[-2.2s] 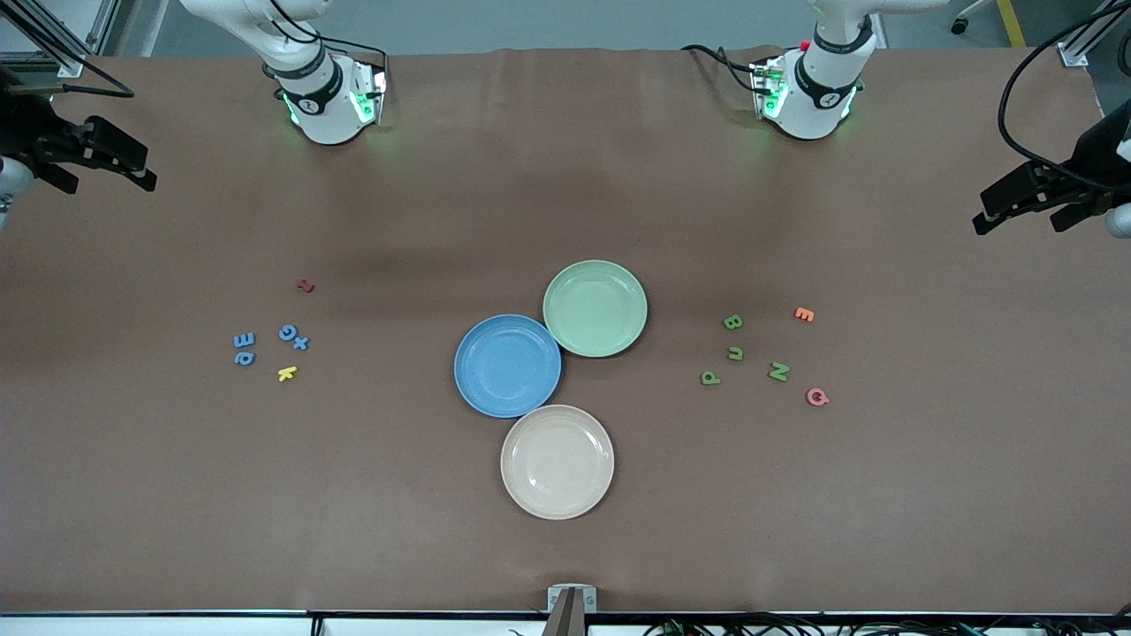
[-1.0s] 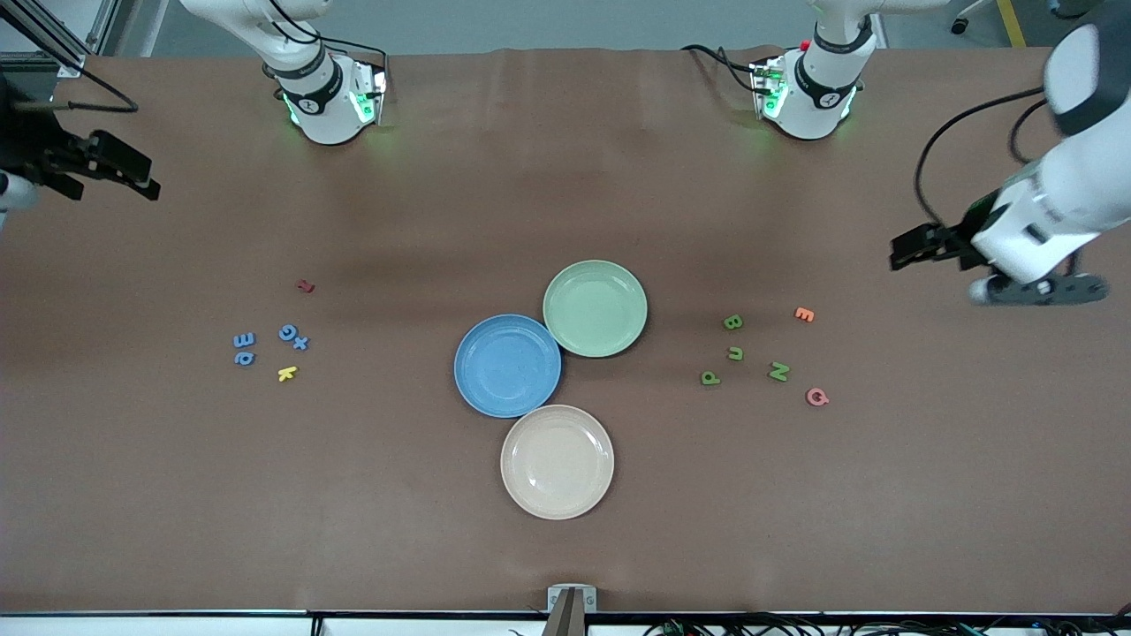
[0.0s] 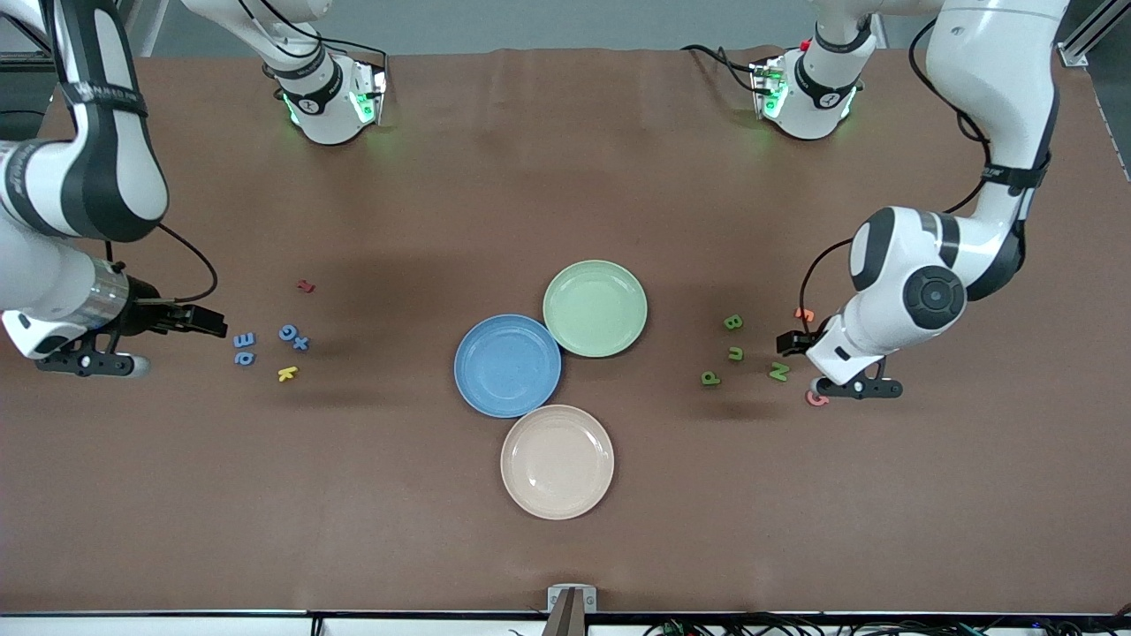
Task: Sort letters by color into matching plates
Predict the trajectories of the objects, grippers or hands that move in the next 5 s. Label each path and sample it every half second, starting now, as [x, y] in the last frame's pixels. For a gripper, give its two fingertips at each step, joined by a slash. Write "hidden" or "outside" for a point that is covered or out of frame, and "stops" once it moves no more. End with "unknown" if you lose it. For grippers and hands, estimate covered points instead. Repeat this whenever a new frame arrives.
robot's left gripper: [786, 353]/[835, 355] [770, 364]/[814, 366] [769, 374]/[805, 375] [768, 376]/[800, 376] [766, 374]/[796, 374] [772, 376]/[789, 376] [772, 366]/[789, 366] [733, 338]/[752, 336] [643, 306]/[660, 301] [592, 295]/[609, 290] [575, 292]/[591, 287]
robot's right gripper: [170, 330]/[223, 332] [181, 352]/[229, 352] [199, 360]/[244, 358] [212, 360]/[254, 357] [225, 361]/[257, 359] [230, 362]/[254, 361] [233, 362]/[250, 361] [233, 362]/[250, 361] [236, 358]/[254, 357] [285, 349]/[304, 351] [367, 336]/[385, 341]

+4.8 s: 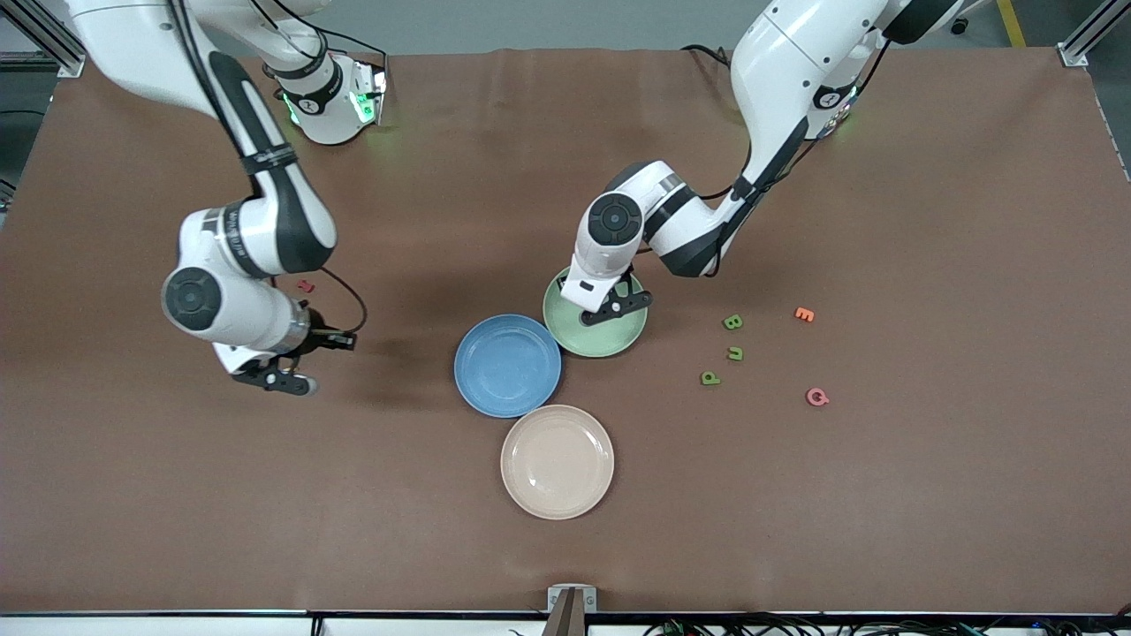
robot's left gripper: [582, 291]/[598, 286] [575, 294]/[591, 288] [568, 306]/[610, 292] [620, 331]/[664, 317] [693, 361]/[738, 350] [690, 373]/[732, 363] [691, 380]/[728, 372] [693, 384]/[721, 377] [699, 385]/[714, 381] [700, 385]/[714, 381] [682, 366]/[697, 362]
robot's right gripper: [329, 341]/[348, 345] [406, 332]/[424, 339] [482, 327]/[498, 336] [525, 339]/[540, 349] [528, 344]/[543, 354] [526, 348]/[541, 358] [525, 348]/[541, 359] [513, 341]/[550, 366] [479, 356]/[519, 379] [386, 359]/[431, 377] [304, 354]/[350, 363]

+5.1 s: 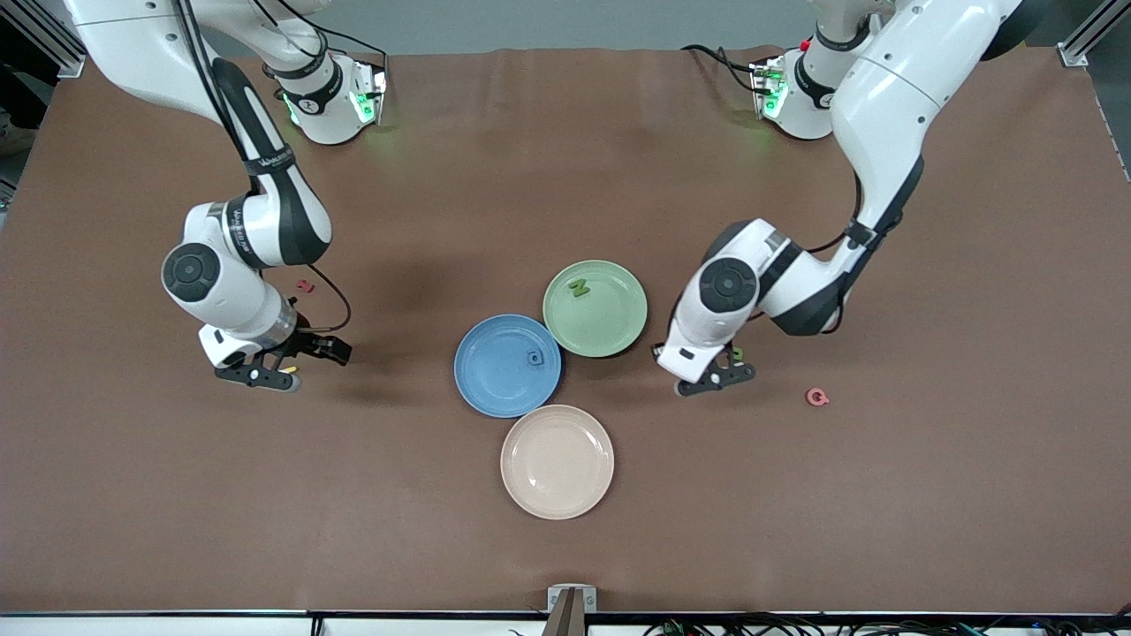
robot's left gripper: [674, 360]/[690, 356] [615, 306]/[630, 302] [594, 284]/[609, 281] [600, 289]/[614, 286] [593, 295]/[630, 287] [634, 306]/[677, 296] [702, 318]/[746, 310] [716, 323]/[760, 317] [711, 326]/[752, 322] stops
robot's right gripper: [297, 353]/[343, 361] [273, 349]/[317, 351] [275, 348]/[317, 348] [281, 350]/[321, 350] [285, 350]/[318, 350] [285, 350]/[313, 351] [292, 350]/[304, 350] [295, 348]/[307, 348] [341, 344]/[353, 346] [426, 342]/[438, 346] [493, 348]/[504, 354]

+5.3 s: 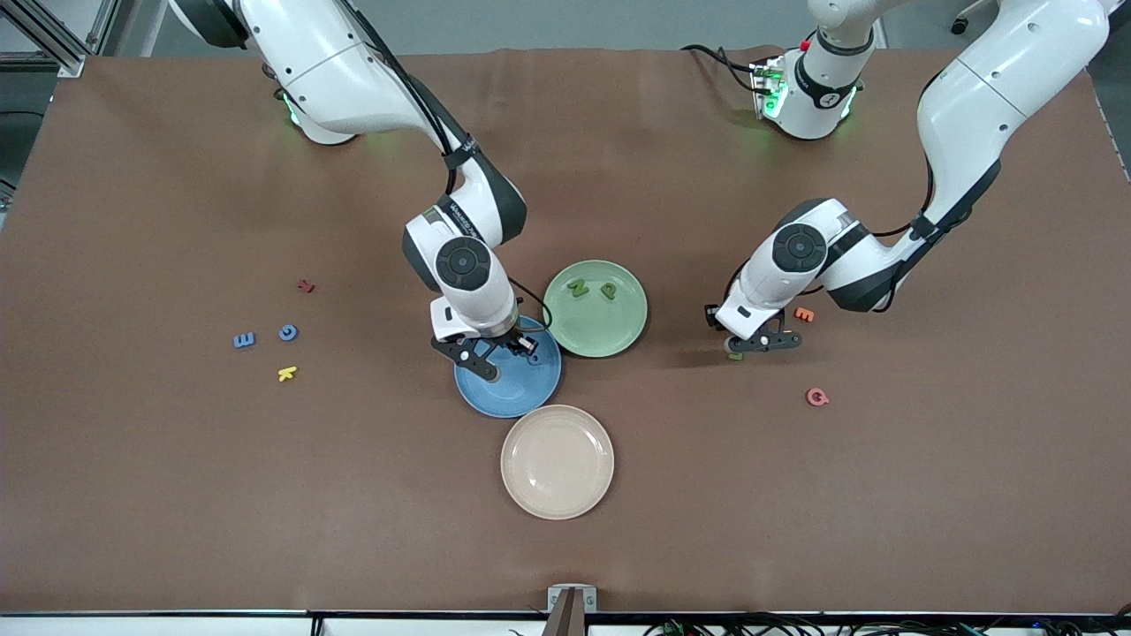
robot's left gripper: [720, 327]/[741, 325] [721, 327]/[739, 326] [709, 334]/[726, 332] [640, 324]/[657, 320] [583, 318]/[600, 313] [568, 326]/[584, 321] [560, 337]/[594, 326] [586, 341]/[631, 330] [658, 341]/[704, 332] [711, 354]/[756, 347] [714, 352]/[754, 348]
robot's right gripper: [506, 344]/[517, 350] [503, 344]/[518, 352] [489, 337]/[528, 359] [480, 343]/[519, 365] [415, 345]/[457, 363] [323, 339]/[366, 348] [264, 340]/[307, 344] [261, 338]/[304, 340] [270, 337]/[305, 339] stops

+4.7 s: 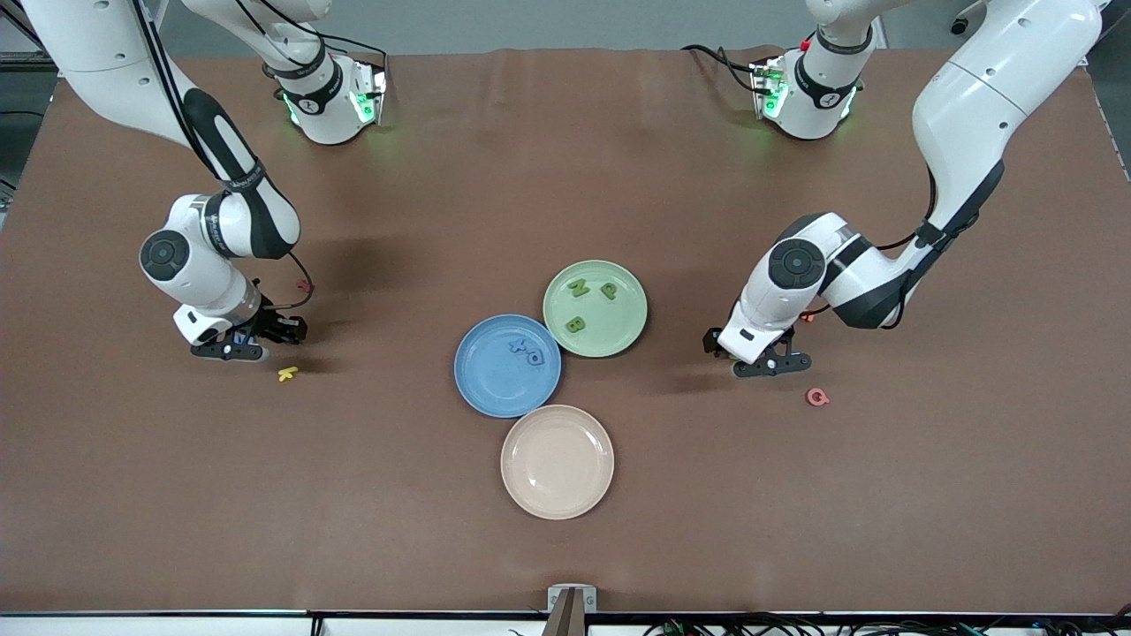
robot's left gripper: [718, 353]/[762, 348] [715, 352]/[752, 350] [718, 356]/[748, 354] [724, 358]/[742, 357] [726, 359]/[740, 359] [712, 347]/[727, 346] [642, 325]/[657, 323] [598, 318]/[613, 315] [592, 324]/[606, 321] [584, 333]/[623, 325] [604, 359]/[650, 346]
robot's right gripper: [279, 339]/[297, 340] [281, 338]/[298, 339] [311, 342]/[329, 344] [412, 332]/[428, 338] [478, 344]/[494, 353] [483, 347]/[498, 356] [471, 341]/[507, 360] [463, 341]/[503, 363] [403, 351]/[445, 369] [313, 336]/[359, 347] [260, 328]/[306, 332]

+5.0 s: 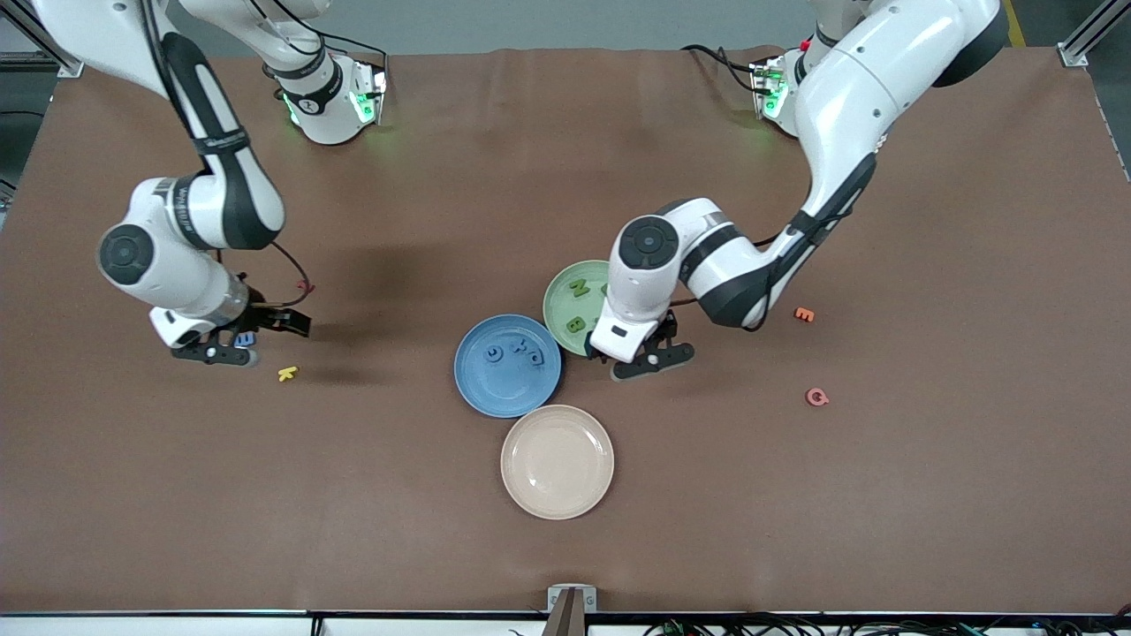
robot's left gripper: [604, 359]/[650, 346] [634, 358]/[682, 346] [709, 343]/[760, 339] [841, 316]/[896, 315] [961, 285]/[1024, 278] [997, 266]/[1066, 260] stops
robot's right gripper: [260, 328]/[306, 332] [196, 340]/[242, 338] [214, 350]/[257, 346] [220, 350]/[254, 346] [235, 350]/[240, 349] [231, 350]/[242, 348] [212, 329]/[252, 324] [214, 325]/[251, 320] [220, 324]/[249, 320] stops

